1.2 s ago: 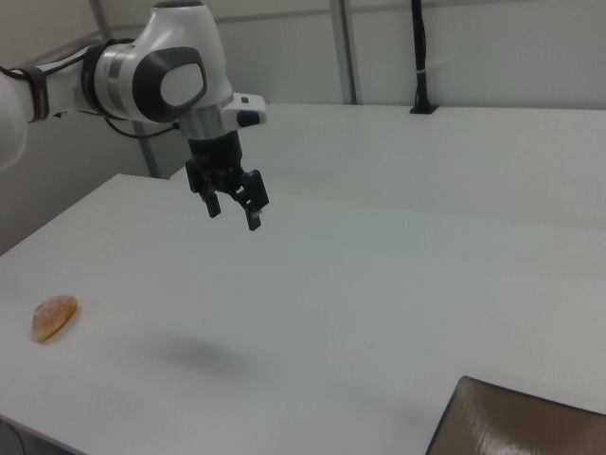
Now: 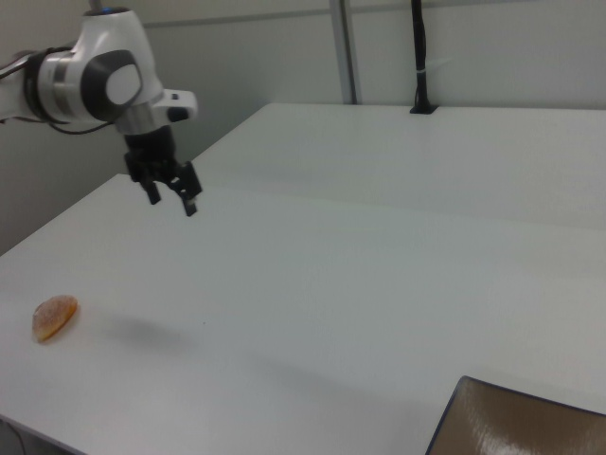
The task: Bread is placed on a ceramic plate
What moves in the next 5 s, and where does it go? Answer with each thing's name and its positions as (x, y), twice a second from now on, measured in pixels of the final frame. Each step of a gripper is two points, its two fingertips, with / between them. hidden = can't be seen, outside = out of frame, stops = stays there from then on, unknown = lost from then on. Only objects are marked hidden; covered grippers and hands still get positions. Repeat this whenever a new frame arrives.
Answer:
bread roll: (54, 318) (54, 318) (54, 318) (54, 318) (54, 318) (66, 310) (102, 286) (138, 262) (195, 266) (253, 272) (313, 280)
gripper: (191, 214)/(158, 203) (130, 226)/(96, 219) (91, 254)/(55, 249) (70, 291)/(35, 289) (67, 306)/(33, 306) (57, 309)/(47, 308) (65, 287)/(57, 287) (135, 256)/(127, 256) (213, 253)/(206, 253) (274, 259)/(265, 259) (316, 273)/(307, 271)

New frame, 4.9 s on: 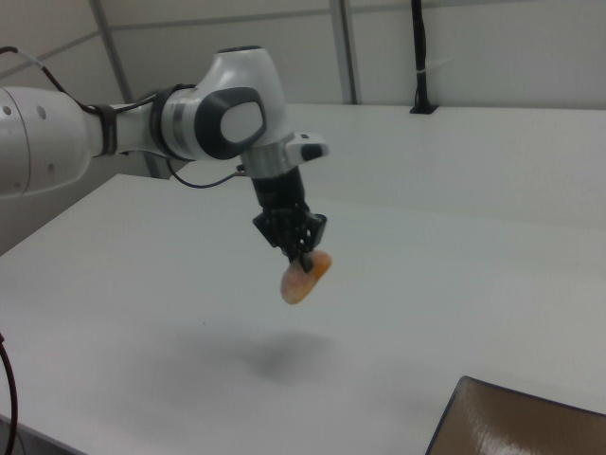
bread roll: (305, 277) (372, 307) (421, 348) (460, 394) (499, 441) (505, 449) stops
gripper: (310, 270)/(301, 269) (375, 293)/(364, 292) (456, 334)/(442, 331) (499, 401)/(484, 397) (517, 449)/(488, 440) (531, 444)/(468, 424) (499, 365)/(441, 341) (376, 269)/(330, 247) (271, 219)/(232, 203) (223, 209)/(186, 197) (234, 209)/(198, 201)

